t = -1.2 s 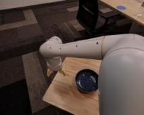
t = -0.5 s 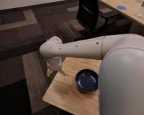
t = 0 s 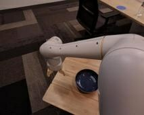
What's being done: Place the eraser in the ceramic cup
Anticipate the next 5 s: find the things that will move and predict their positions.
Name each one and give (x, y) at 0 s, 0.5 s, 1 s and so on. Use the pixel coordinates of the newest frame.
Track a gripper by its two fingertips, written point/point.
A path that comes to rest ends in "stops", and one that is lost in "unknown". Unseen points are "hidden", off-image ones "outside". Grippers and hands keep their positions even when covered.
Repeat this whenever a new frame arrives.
robot's right gripper: (50, 75)/(64, 74) (50, 75)/(64, 74) (50, 75)/(64, 74) (50, 75)/(64, 74) (50, 75)/(64, 74) (55, 73)/(69, 71) (66, 78)/(79, 71) (69, 80)/(81, 72) (86, 81)/(96, 72) (95, 85)/(105, 75) (97, 85)/(106, 76)

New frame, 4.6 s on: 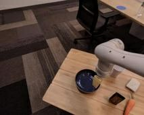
dark brown eraser: (117, 98) (117, 98) (117, 98) (117, 98) (117, 98) (121, 87) (130, 70) (128, 66) (124, 63) (122, 65) (120, 66)
robot's right gripper: (95, 85)/(105, 75) (99, 85)/(109, 77) (108, 93)/(117, 83) (112, 98)/(121, 87) (118, 96)/(121, 93) (124, 80)/(125, 79) (131, 66)/(132, 65) (129, 61)/(130, 60) (124, 59)/(125, 58) (122, 62)/(122, 62) (120, 64)/(121, 63)

